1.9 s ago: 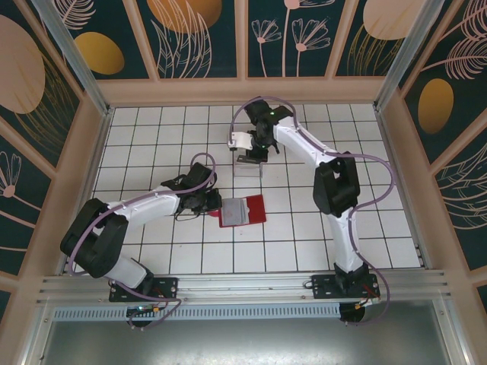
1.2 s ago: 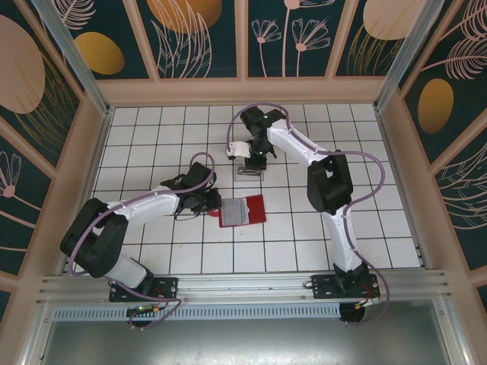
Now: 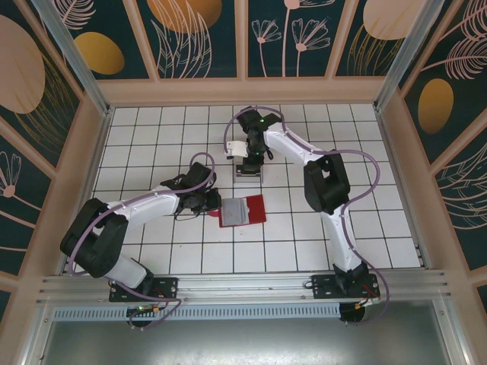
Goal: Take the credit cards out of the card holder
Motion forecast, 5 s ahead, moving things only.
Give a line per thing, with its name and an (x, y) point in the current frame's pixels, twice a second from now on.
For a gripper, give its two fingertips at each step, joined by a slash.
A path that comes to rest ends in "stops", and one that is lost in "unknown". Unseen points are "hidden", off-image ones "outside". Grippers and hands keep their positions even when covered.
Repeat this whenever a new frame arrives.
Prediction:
robot's left gripper: (215, 204)/(218, 203) (215, 204)/(218, 203) (215, 204)/(218, 203) (215, 204)/(218, 203) (215, 203)/(218, 202) (215, 203)/(218, 203) (214, 199)/(216, 199) (214, 194)/(217, 194) (214, 196)/(218, 195) (215, 194)/(219, 193) (209, 192)/(214, 191)
robot's right gripper: (249, 167)/(249, 160) (248, 161)/(248, 154) (249, 163)/(249, 155) (248, 163)/(248, 156) (247, 163)/(247, 155) (246, 163)/(246, 156) (243, 155)/(245, 148) (246, 163)/(252, 160) (258, 198)/(266, 198) (253, 207)/(262, 207) (248, 199)/(257, 199)

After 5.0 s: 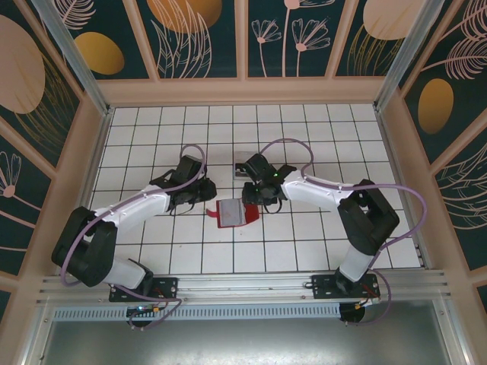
robot's left gripper: (208, 192)/(213, 191) (199, 192)/(204, 191) (196, 194)/(201, 193) (196, 193)/(201, 192) (196, 194)/(201, 192) (196, 194)/(202, 192) (199, 192)/(204, 191) (212, 199)/(218, 198) (219, 206)/(224, 206) (220, 210)/(224, 210) (220, 212)/(223, 211)
robot's right gripper: (248, 199)/(256, 199) (250, 189)/(259, 189) (219, 197)/(227, 198) (215, 205)/(223, 206) (221, 209)/(229, 210) (230, 208)/(240, 208) (238, 205)/(253, 204) (252, 208)/(267, 207) (251, 202)/(264, 202) (238, 202)/(246, 204) (231, 204)/(239, 206)

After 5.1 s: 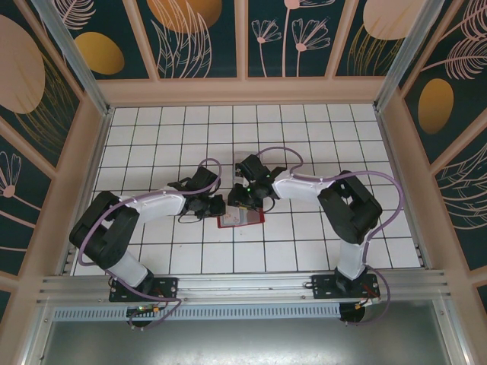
white credit card: (231, 213) (231, 213) (232, 213) (234, 212) (234, 212) (235, 212) (235, 212) (237, 212) (238, 211) (242, 209) (249, 199)
robot's right gripper: (231, 204)/(239, 206) (231, 206)/(239, 208) (231, 207)/(238, 209) (233, 206)/(241, 207) (238, 203)/(245, 205) (240, 207)/(244, 208) (239, 209)/(243, 210) (239, 209)/(241, 210) (242, 208)/(243, 209) (248, 206)/(249, 206) (254, 198)/(254, 198)

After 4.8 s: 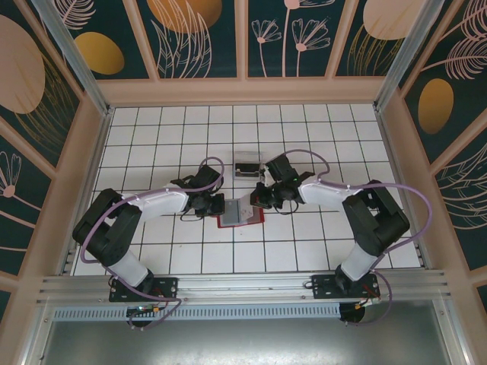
white credit card: (246, 207) (254, 186) (260, 163) (256, 156) (255, 156) (255, 158) (253, 161) stops
robot's left gripper: (219, 210)/(221, 210) (218, 202)/(221, 202) (217, 200)/(220, 199) stops
robot's right gripper: (251, 203)/(252, 203) (258, 184)/(258, 184) (256, 154)/(257, 154) (253, 151)/(253, 151) (249, 152)/(249, 152) (253, 157)/(253, 157) (251, 160)/(251, 160) (247, 166)/(247, 160) (247, 160)/(246, 154) (247, 155)/(246, 147) (247, 155)/(247, 147)

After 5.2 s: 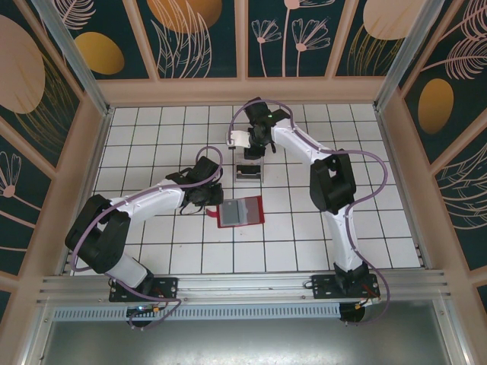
robot's left gripper: (216, 198)/(219, 197) (216, 197)/(219, 197) (214, 195)/(217, 195) (206, 191)/(210, 190) (196, 187)/(200, 186) (186, 182)/(191, 181) (186, 183)/(190, 182) (186, 183)/(190, 182) (186, 183)/(191, 182) (187, 183)/(192, 182) (190, 183)/(194, 182)
robot's right gripper: (247, 155)/(247, 147) (247, 158)/(247, 150) (246, 156)/(247, 148) (245, 149)/(250, 146) (231, 192)/(238, 193) (216, 209)/(223, 211) (216, 211)/(223, 212) (219, 209)/(227, 210) (228, 208)/(238, 209) (240, 209)/(251, 209) (246, 207)/(257, 207)

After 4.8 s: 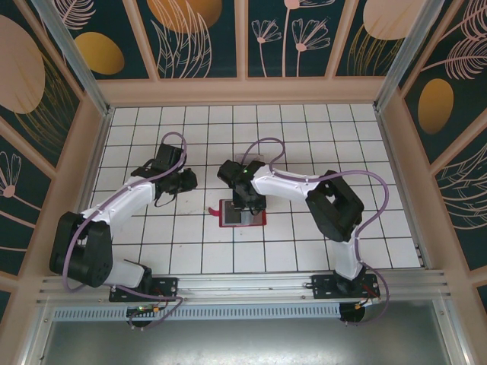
robot's left gripper: (189, 183)/(193, 182) (194, 186)/(198, 185) (213, 195)/(216, 194) (214, 195)/(217, 194) (221, 200)/(224, 200) (219, 206)/(221, 205) stops
robot's right gripper: (244, 208)/(256, 208) (247, 206)/(259, 206) (257, 213)/(268, 212) (255, 212)/(262, 212) (252, 204)/(260, 204) (241, 200)/(248, 201) (231, 205)/(237, 206) (230, 208)/(235, 209) (229, 209)/(234, 210) (231, 208)/(237, 209) (233, 206)/(238, 207)

